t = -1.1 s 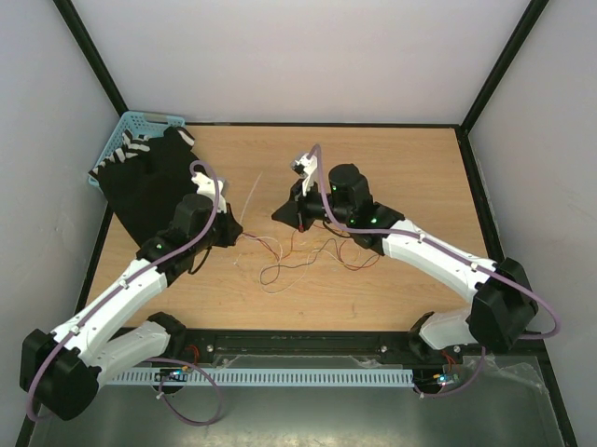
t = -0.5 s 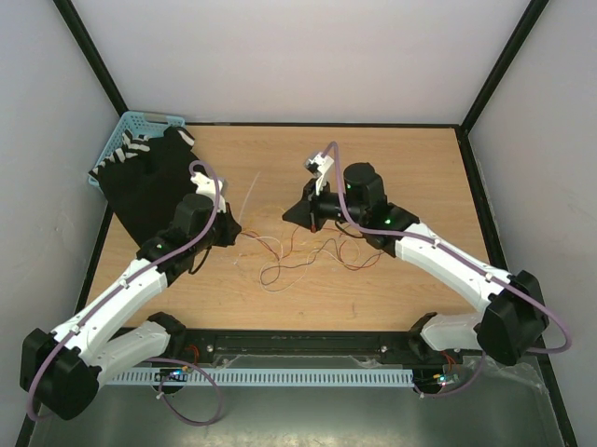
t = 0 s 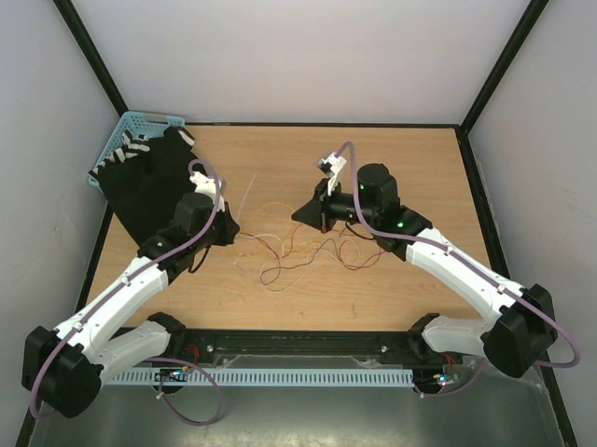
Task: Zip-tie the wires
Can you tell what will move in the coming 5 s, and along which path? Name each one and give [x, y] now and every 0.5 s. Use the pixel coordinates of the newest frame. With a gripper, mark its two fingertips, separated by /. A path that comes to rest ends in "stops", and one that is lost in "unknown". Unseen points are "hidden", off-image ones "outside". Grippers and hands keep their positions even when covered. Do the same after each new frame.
bundle of coloured wires: [306, 253] [305, 251] [305, 254] [307, 255] [308, 255] [309, 255] [312, 254] [312, 254] [317, 253] [321, 251] [325, 243]
white zip tie: [245, 200] [243, 200] [245, 198] [254, 196] [264, 194] [262, 190] [257, 181] [257, 181] [275, 184] [293, 188] [322, 192]
robot's left gripper: [235, 226]/[237, 226] [233, 225]/[235, 226] [234, 224]/[236, 225] [241, 224]/[243, 224] [250, 225]/[252, 226] [252, 224]/[253, 225] [254, 220]/[256, 220] [258, 224]/[259, 225] [262, 224]/[264, 224] [274, 225]/[276, 226] [303, 200]/[304, 200]
robot's right gripper: [293, 215]/[293, 215] [298, 217]/[298, 217] [297, 224]/[307, 212] [277, 209]/[291, 200] [260, 197]/[272, 195] [251, 205]/[251, 205] [248, 193]/[248, 193] [250, 193]/[250, 193] [252, 193]/[252, 193] [305, 172]/[324, 167] [369, 173]/[390, 177]

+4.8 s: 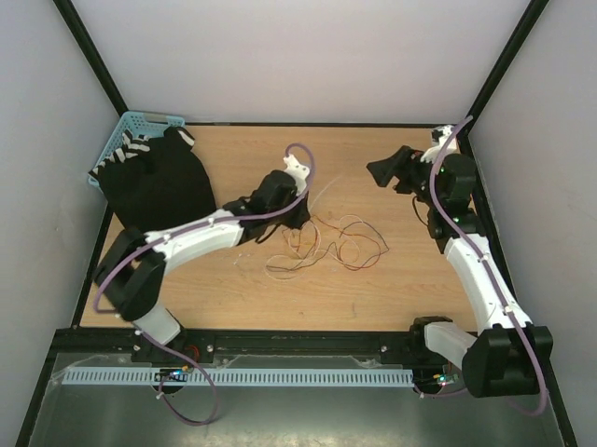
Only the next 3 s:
bundle of coloured wires: [326, 246] [324, 238] [323, 231] [322, 225] stops
white zip tie: [322, 192] hidden hidden hidden [289, 160] stops
robot's left gripper: [305, 214]/[307, 215] [283, 184]/[285, 184] [285, 175]/[291, 176] [253, 164]/[281, 166] [179, 207]/[212, 201] [156, 220]/[190, 213] [179, 220]/[209, 222]
robot's right gripper: [368, 165]/[389, 168] [368, 179]/[389, 182] [370, 179]/[393, 183] [380, 185]/[405, 189] [398, 215]/[427, 219] [383, 229]/[412, 228] [383, 210]/[413, 209]

